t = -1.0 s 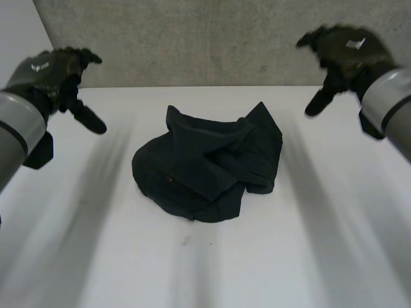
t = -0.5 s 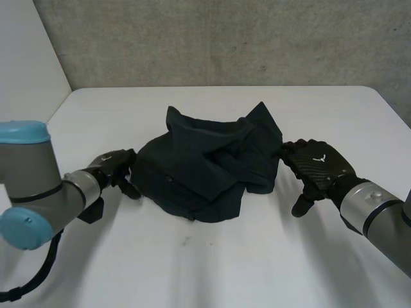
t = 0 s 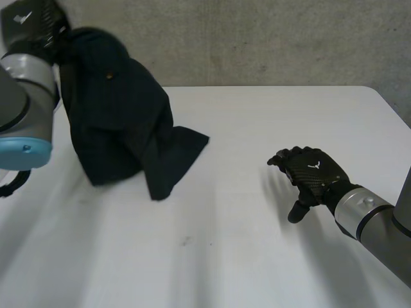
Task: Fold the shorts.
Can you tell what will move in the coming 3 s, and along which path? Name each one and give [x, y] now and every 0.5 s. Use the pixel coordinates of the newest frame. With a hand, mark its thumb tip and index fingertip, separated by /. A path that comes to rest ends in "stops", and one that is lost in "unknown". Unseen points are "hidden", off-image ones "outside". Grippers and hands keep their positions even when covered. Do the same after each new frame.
dark shorts: [123, 120] [196, 161] [230, 170] [238, 158] [273, 167] [274, 166] [276, 165]
left robot hand: [72, 55]/[76, 37] [182, 119]/[198, 66] [191, 153]/[207, 91] [134, 167]/[139, 113] [153, 178]/[160, 130] [170, 187]/[180, 138] [161, 188]/[169, 139]
right robot hand: [292, 220]/[268, 163] [311, 202]/[296, 145] [317, 185]/[307, 138] [315, 168]/[308, 139] [348, 160]/[327, 113] [265, 127]/[255, 103] [283, 133]/[277, 120]

